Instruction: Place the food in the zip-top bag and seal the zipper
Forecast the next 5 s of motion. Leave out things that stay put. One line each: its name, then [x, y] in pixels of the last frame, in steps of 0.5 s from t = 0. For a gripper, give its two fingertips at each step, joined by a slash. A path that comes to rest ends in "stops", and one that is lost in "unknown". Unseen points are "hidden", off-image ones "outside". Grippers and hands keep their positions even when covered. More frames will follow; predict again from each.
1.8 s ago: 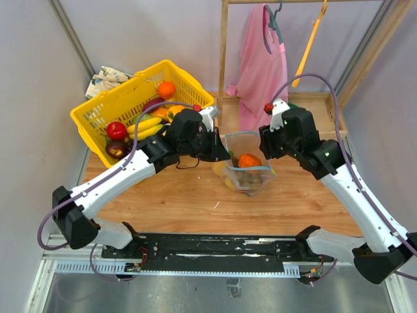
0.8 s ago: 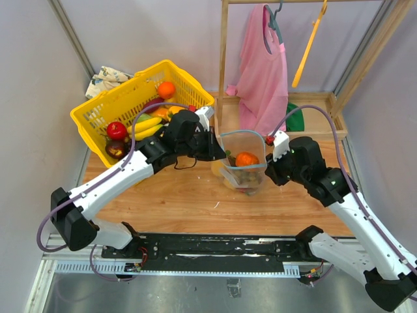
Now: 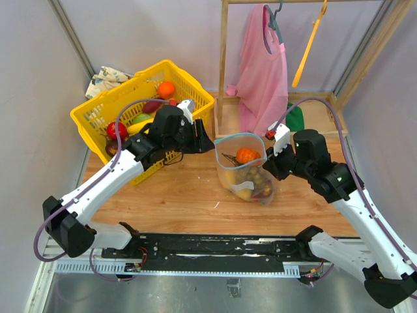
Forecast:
clear zip-top bag of food: [244, 169] [245, 169] [241, 167] [238, 172] [238, 173] [238, 173] [237, 174] [237, 175] [237, 175] [238, 177] [238, 178]
robot's left gripper: [204, 146]/[214, 146] [214, 147]/[223, 147] [212, 145]/[212, 145] [194, 156]/[201, 158] [195, 131]/[211, 147] [231, 135]/[238, 161] [248, 137]/[249, 164] [252, 149]/[251, 171] [249, 139]/[251, 164] [252, 145]/[254, 169] [252, 153]/[253, 172]
robot's right gripper: [264, 165]/[265, 164] [264, 166]/[265, 166] [272, 162]/[273, 162] [268, 161]/[269, 161] [265, 163]/[266, 162] [261, 166]/[262, 165] stops

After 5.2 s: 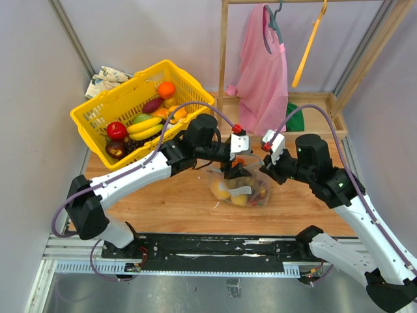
clear zip-top bag of food: [238, 179] [238, 180] [237, 182] [235, 185] [235, 186] stops
robot's left gripper: [252, 155]/[252, 175] [251, 154]/[252, 171] [250, 165]/[250, 165] [241, 168]/[241, 168] [238, 168]/[238, 168] [236, 158]/[239, 170] [247, 154]/[248, 168] [251, 167]/[251, 172] [250, 168]/[250, 169] [240, 165]/[240, 166] [237, 167]/[238, 168]
robot's right gripper: [260, 168]/[261, 167] [259, 169]/[260, 168] [259, 170]/[260, 167] [255, 172]/[259, 165] [244, 170]/[247, 165] [246, 169]/[246, 169] [247, 171]/[247, 171] [247, 171]/[247, 171] [248, 171]/[248, 171] [251, 168]/[251, 168] [244, 175]/[247, 165]

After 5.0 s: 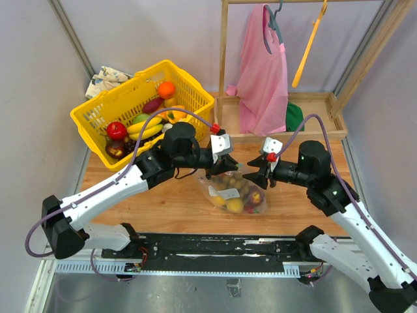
robot's right gripper: [243, 175]/[247, 164] [239, 169]/[240, 168] [243, 169]/[243, 168] [240, 172]/[241, 168] [241, 171]/[241, 171] [242, 172]/[242, 172] [243, 172]/[243, 172] [242, 178]/[243, 171] [240, 175]/[240, 174] [241, 174]/[241, 174] [244, 173]/[245, 172]

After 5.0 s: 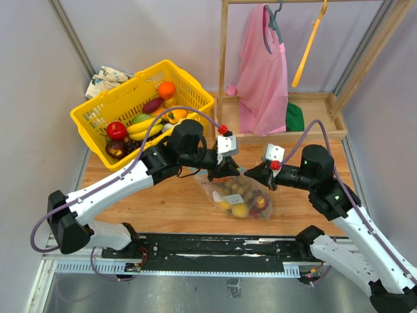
clear zip-top bag of food: [237, 194] [235, 193] [233, 193] [232, 193] [232, 193] [231, 192] [230, 192] stops
robot's right gripper: [244, 173]/[245, 172] [241, 175]/[242, 170] [240, 171]/[240, 167] [239, 170]/[239, 169] [239, 170]/[239, 170] [244, 167]/[244, 167] [239, 170]/[240, 166] [235, 169]/[235, 168] [240, 164]/[241, 163] [240, 172]/[242, 163] [240, 176]/[242, 164]

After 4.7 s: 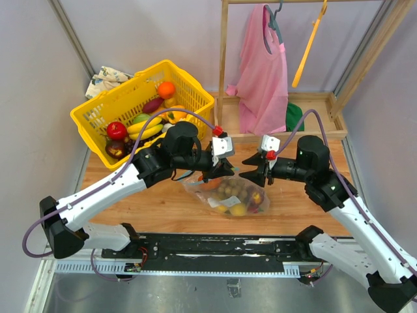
robot's right gripper: [239, 174]/[241, 164] [241, 177]/[243, 163] [236, 173]/[237, 167] [236, 170]/[236, 169] [236, 170]/[236, 169] [236, 170]/[236, 169] [240, 169]/[240, 168] [237, 172]/[238, 166] [236, 171]/[236, 168] [235, 171]/[235, 171] [236, 174]/[236, 174]

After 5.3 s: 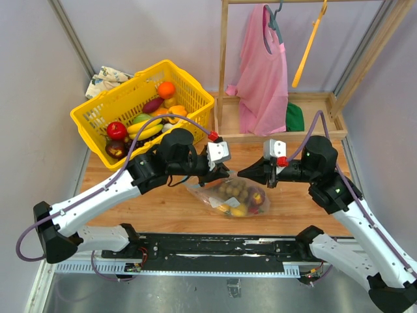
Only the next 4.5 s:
clear zip-top bag of food: [229, 194] [229, 195] [229, 195] [229, 195] [229, 195] [229, 194] [228, 194] [228, 194] [214, 193] [212, 192]
robot's right gripper: [237, 174]/[237, 173] [233, 175]/[233, 169] [232, 173]/[232, 172] [232, 173]/[232, 172] [236, 171]/[236, 170] [237, 171]/[237, 167] [231, 173]/[231, 167] [232, 170]/[232, 169] [250, 154]/[250, 153] [237, 174]/[240, 158]

